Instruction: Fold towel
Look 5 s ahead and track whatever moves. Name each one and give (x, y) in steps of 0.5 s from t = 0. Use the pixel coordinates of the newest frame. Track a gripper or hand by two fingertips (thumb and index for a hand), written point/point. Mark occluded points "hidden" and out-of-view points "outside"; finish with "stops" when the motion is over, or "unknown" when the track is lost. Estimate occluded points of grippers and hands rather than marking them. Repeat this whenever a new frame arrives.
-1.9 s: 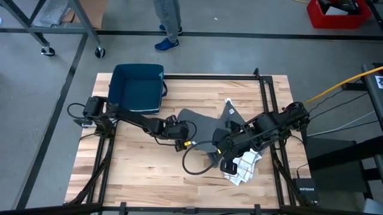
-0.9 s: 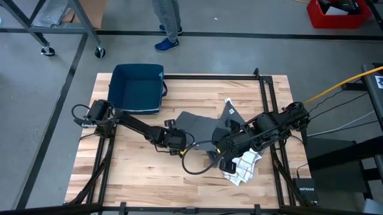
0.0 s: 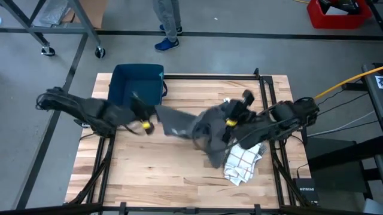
gray towel: (202, 127) (189, 99) (194, 79) (202, 61) (209, 49) (213, 41) (214, 39) (214, 36) (211, 31) (214, 39) (217, 46)
hand on the left: outside outside outside outside outside outside outside (154, 207)/(142, 199) (147, 204)/(135, 195) outside outside
robot's left gripper: (161, 106)/(161, 106) (139, 60)/(139, 60) (138, 41)/(138, 41) (147, 19)/(147, 19) outside outside outside outside outside (182, 20)/(182, 20) (173, 14)/(173, 14)
robot's right gripper: (216, 109)/(216, 109) (225, 67)/(225, 67) (239, 36)/(239, 36) (267, 11)/(267, 11) outside outside outside outside outside (292, 16)/(292, 16) (311, 7)/(311, 7)

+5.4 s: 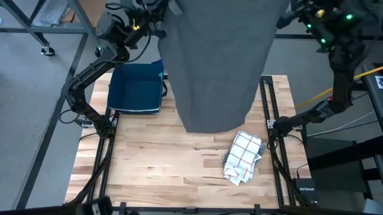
gray towel: (220, 53) (224, 51) (228, 53) (228, 64) (229, 76) (229, 80) (230, 81) (230, 82) (232, 88) (230, 94) (227, 100)
robot's left gripper: outside outside (172, 26)/(172, 26) (171, 34)/(171, 34) (180, 28)/(180, 28) (188, 22)/(188, 22) (192, 26)/(192, 26) (193, 51)/(193, 51) (186, 73)/(186, 73) (185, 80)/(185, 80) (182, 88)/(182, 88)
robot's right gripper: outside outside (325, 9)/(325, 9) (326, 14)/(326, 14) (311, 13)/(311, 13) (296, 13)/(296, 13) (296, 14)/(296, 14) (286, 43)/(286, 43) (283, 58)/(283, 58) (277, 78)/(277, 78) (271, 94)/(271, 94)

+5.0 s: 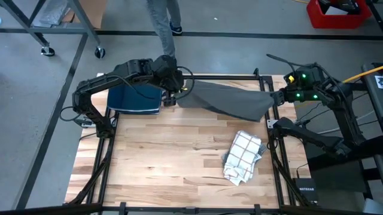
hand on the right: outside outside outside (152, 208)/(165, 203) (155, 200)/(169, 197) (162, 193)/(175, 189) (156, 193)/(171, 191) (157, 196)/(171, 193) (154, 196)/(168, 193) (153, 196)/(167, 194) (152, 197)/(167, 196)
robot's left gripper: (182, 88)/(182, 88) (185, 88)/(185, 88) (192, 81)/(192, 81) (192, 70)/(192, 70) (195, 65)/(195, 65) (199, 65)/(199, 65) (194, 70)/(194, 70) (192, 77)/(192, 77) (193, 65)/(193, 65) (190, 63)/(190, 63) (190, 71)/(190, 71)
robot's right gripper: (271, 94)/(271, 94) (274, 99)/(274, 98) (279, 94)/(279, 94) (270, 92)/(270, 92) (277, 82)/(277, 82) (281, 78)/(281, 78) (270, 85)/(270, 85) (268, 95)/(268, 95) (271, 80)/(271, 80) (271, 82)/(271, 82) (269, 88)/(269, 88)

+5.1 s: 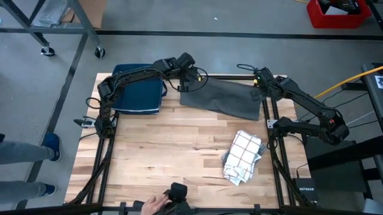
gray towel: (222, 99) (221, 100) (221, 100) (220, 102) (220, 103) (220, 103) (220, 103) (219, 103) (211, 109) (202, 121) (194, 136)
hand on the right: (152, 198)/(167, 196) (150, 207)/(164, 207) outside outside outside outside outside outside outside outside outside
robot's left gripper: (189, 73)/(189, 74) (185, 87)/(185, 87) (181, 99)/(181, 100) (181, 99)/(181, 100) (179, 96)/(178, 102) (172, 99)/(171, 104) (173, 100)/(173, 103) (192, 96)/(193, 98) (185, 110)/(185, 110) (175, 151)/(175, 151) (183, 144)/(183, 144)
robot's right gripper: (266, 90)/(267, 90) (261, 101)/(263, 100) (259, 110)/(261, 109) (260, 112)/(265, 109) (256, 116)/(264, 112) (255, 114)/(262, 113) (250, 109)/(256, 109) (246, 108)/(251, 109) (244, 106)/(249, 107) (243, 106)/(249, 107) (240, 112)/(244, 112)

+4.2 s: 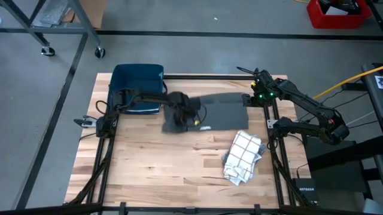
gray towel: (206, 113) (198, 127) (192, 139) (192, 139) (192, 139) (191, 138) (191, 135) (193, 133) stops
robot's left gripper: (181, 124)/(181, 124) (175, 156)/(175, 156) (187, 138)/(187, 138) (190, 138)/(190, 138) (190, 138)/(190, 138) (190, 138)/(190, 138) (190, 138)/(190, 138) (190, 138)/(190, 138) (182, 130)/(182, 130) (177, 124)/(177, 124) (173, 123)/(173, 123)
robot's right gripper: (243, 106)/(249, 107) (241, 108)/(246, 109) (237, 117)/(242, 116) (232, 120)/(236, 119) (226, 124)/(230, 124) (219, 116)/(219, 116) (220, 104)/(221, 104) (218, 106)/(222, 106) (217, 105)/(221, 104) (215, 98)/(219, 96) (227, 102)/(232, 100)

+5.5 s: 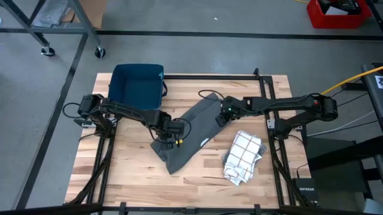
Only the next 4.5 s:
gray towel: (193, 133) (193, 133) (193, 138) (197, 143) (195, 143) (195, 145) stops
robot's left gripper: (168, 133)/(168, 133) (166, 141)/(166, 141) (180, 160)/(180, 160) (189, 165)/(189, 166) (179, 149)/(179, 149) (177, 155)/(177, 156) (179, 163)/(179, 163) (180, 157)/(180, 157) (180, 155)/(180, 160) (178, 159)/(175, 167)
robot's right gripper: (218, 118)/(223, 114) (216, 122)/(221, 119) (211, 118)/(217, 115) (204, 118)/(208, 114) (212, 123)/(216, 120) (214, 125)/(219, 122) (205, 122)/(210, 118) (205, 123)/(208, 118) (214, 150)/(214, 146) (215, 156)/(216, 152)

